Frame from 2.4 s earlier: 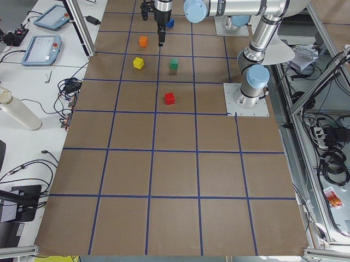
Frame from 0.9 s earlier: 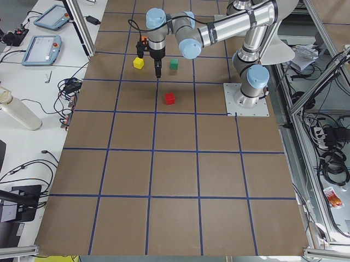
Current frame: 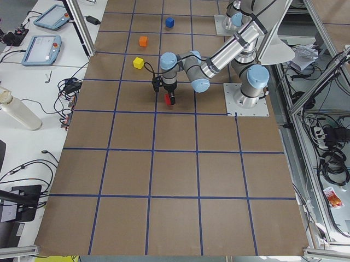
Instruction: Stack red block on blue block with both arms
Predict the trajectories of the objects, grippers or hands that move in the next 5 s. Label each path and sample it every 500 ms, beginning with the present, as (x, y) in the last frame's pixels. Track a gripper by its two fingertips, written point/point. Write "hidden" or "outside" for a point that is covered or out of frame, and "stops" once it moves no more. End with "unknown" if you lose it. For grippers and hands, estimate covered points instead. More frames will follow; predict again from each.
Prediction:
red block: (170, 99) (165, 83) (161, 66) (160, 51) (167, 41) (168, 45) stops
robot's left gripper: (173, 104)/(170, 93) (169, 103)/(168, 97) (157, 79)/(156, 72) (163, 52)/(162, 46) (167, 45)/(167, 39) (169, 48)/(169, 43) (165, 47)/(164, 38) (156, 52)/(154, 42) (156, 54)/(154, 42) (164, 47)/(161, 36) (165, 47)/(162, 36)
robot's right gripper: outside outside outside outside outside outside outside outside (168, 1)/outside (167, 14)/(168, 6) (165, 29)/(165, 21)

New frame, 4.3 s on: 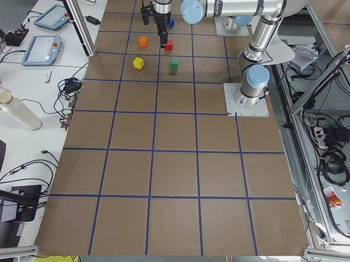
red block: (168, 45) (168, 45) (168, 45) (168, 45) (168, 45) hidden hidden hidden hidden hidden (170, 15)
robot's right gripper: (168, 10)/(168, 2) (165, 24)/(166, 16) (167, 37)/(167, 29) (169, 46)/(169, 38) (170, 47)/(169, 42) (167, 35)/(167, 31) (167, 10)/(166, 6) (169, 12)/(169, 8) (168, 15)/(170, 10) stops

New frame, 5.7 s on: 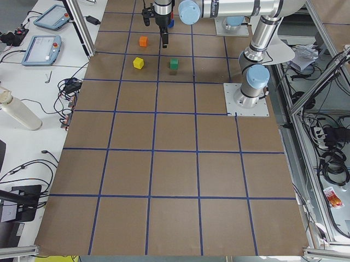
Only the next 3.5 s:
robot's right gripper: (168, 18)/(171, 14) (169, 19)/(172, 15) (168, 18)/(171, 15) (165, 17)/(171, 11) (160, 4)/outside outside outside outside

